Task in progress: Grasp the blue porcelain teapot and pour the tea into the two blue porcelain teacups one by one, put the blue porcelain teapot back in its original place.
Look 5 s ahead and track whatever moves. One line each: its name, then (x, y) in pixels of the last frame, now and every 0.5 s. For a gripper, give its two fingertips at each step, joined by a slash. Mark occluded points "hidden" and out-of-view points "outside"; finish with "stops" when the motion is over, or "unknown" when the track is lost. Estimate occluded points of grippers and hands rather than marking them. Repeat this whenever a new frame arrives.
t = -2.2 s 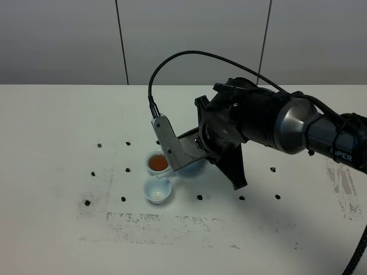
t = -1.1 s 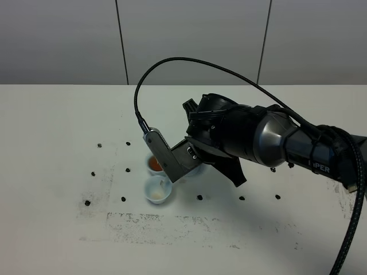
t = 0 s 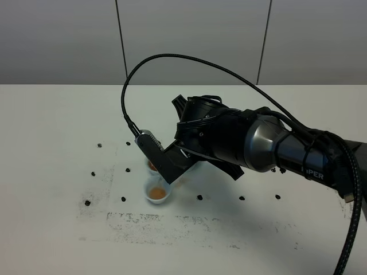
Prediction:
pale blue porcelain teapot: (185, 156) (184, 156) (183, 156) (183, 155) (183, 154) (183, 154) (182, 155) (182, 156) (184, 160) (188, 158) (192, 157)
black robot gripper: (201, 148)/(198, 143) (200, 146)/(197, 141) (199, 145)/(196, 140) (198, 145)/(195, 140) (198, 143)/(195, 138) (197, 143)/(194, 137) (196, 143)/(193, 137) (197, 145)/(194, 140) (202, 153)/(199, 148) (209, 157)/(208, 151) (214, 163)/(215, 157)

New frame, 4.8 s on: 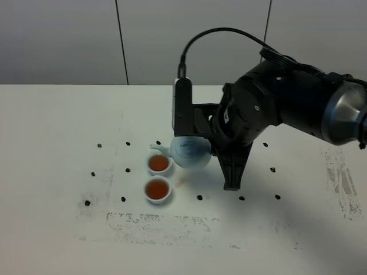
pale blue porcelain teapot: (191, 152) (193, 163) (196, 175) (198, 186) (199, 162) (200, 136) (200, 116) (198, 126) (198, 129) stops
black robot gripper: (214, 156)/(214, 150) (214, 171)/(215, 165) (213, 186)/(216, 181) (213, 202)/(217, 197) (212, 177)/(217, 172) (212, 150)/(217, 146) (211, 129)/(216, 126) (209, 139)/(214, 135) (208, 142)/(213, 139) stops

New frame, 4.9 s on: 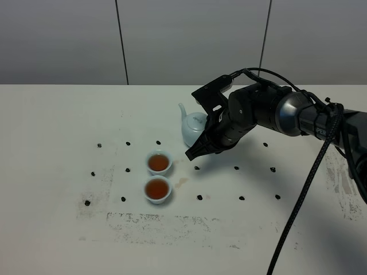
black robot gripper: (208, 144)/(213, 140) (206, 146)/(216, 140) (204, 148)/(222, 139) (222, 121)/(242, 115) (304, 103)/(326, 99) (335, 93)/(359, 90) outside outside outside outside outside

